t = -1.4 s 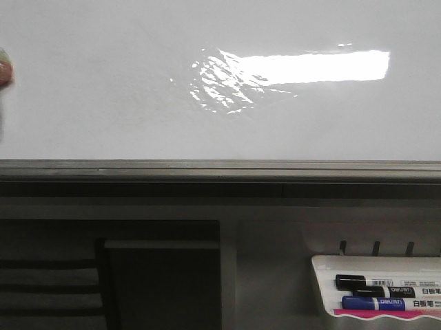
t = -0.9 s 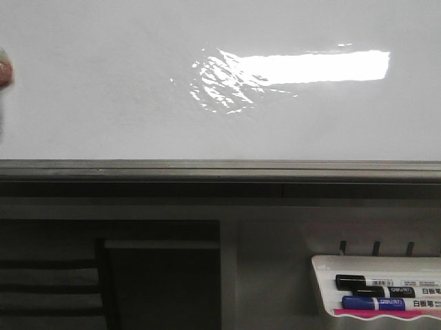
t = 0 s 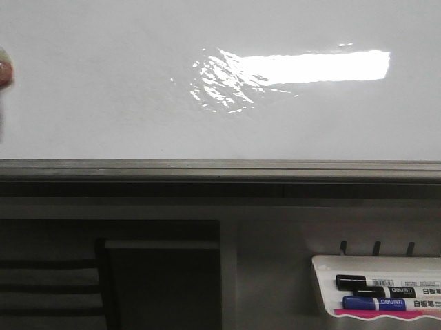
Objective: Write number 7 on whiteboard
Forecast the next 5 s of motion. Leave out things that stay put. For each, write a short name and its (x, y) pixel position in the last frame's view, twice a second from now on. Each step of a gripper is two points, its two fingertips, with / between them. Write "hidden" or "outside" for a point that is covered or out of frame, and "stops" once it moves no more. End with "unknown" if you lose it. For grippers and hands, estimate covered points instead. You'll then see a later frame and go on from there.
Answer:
black-tipped marker with taped red magnet: (2, 70) (2, 70) (2, 70) (2, 70) (2, 70) (2, 70) (2, 70) hidden hidden (3, 58) (55, 60)
left gripper: outside outside outside outside outside outside outside (19, 81)/(0, 41) (23, 91)/(13, 51) (10, 91)/(16, 55) (48, 97)/(51, 61)

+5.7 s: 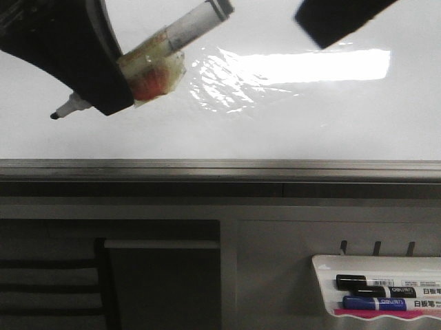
black-tipped marker with taped red magnet: (147, 63) (149, 63) (148, 63) (152, 59) (174, 41) (278, 15) (317, 20) (276, 47) (293, 50) (306, 100) (290, 89)
left gripper: (121, 108)/(114, 72) (122, 107)/(115, 72) (121, 107)/(114, 72) (118, 101)/(111, 66) (100, 68)/(96, 36) outside outside outside outside outside (61, 44)/(28, 24)
right gripper: (308, 33)/(338, 24) (150, 72)/(180, 52) (138, 59)/(163, 47) (162, 55)/(178, 44) (188, 33)/(201, 24) outside outside (276, 44)/(294, 43) (300, 43)/(318, 42) (314, 96)/(332, 95) (301, 88)/(318, 83)

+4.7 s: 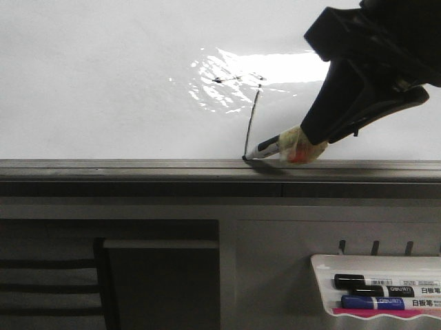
black-tipped marker with taped red magnet: (300, 137) (284, 58) (284, 59) (284, 57) (272, 55) (164, 60) (42, 66) (10, 67) (13, 67) stops
left gripper: outside (61, 44)/(28, 24) (194, 93)/(173, 63) (247, 109)/(231, 76) (239, 108)/(225, 76) (141, 108)/(130, 76) (32, 108)/(31, 67) (11, 109)/(18, 64) (10, 94)/(10, 43) outside outside
right gripper: (308, 135)/(326, 133) (297, 56)/(313, 49) (304, 57)/(320, 45) (305, 54)/(321, 40) (312, 53)/(326, 28) (366, 35)/(385, 17) (399, 23)/(422, 14) (399, 23)/(422, 14) (401, 24)/(427, 16) outside outside

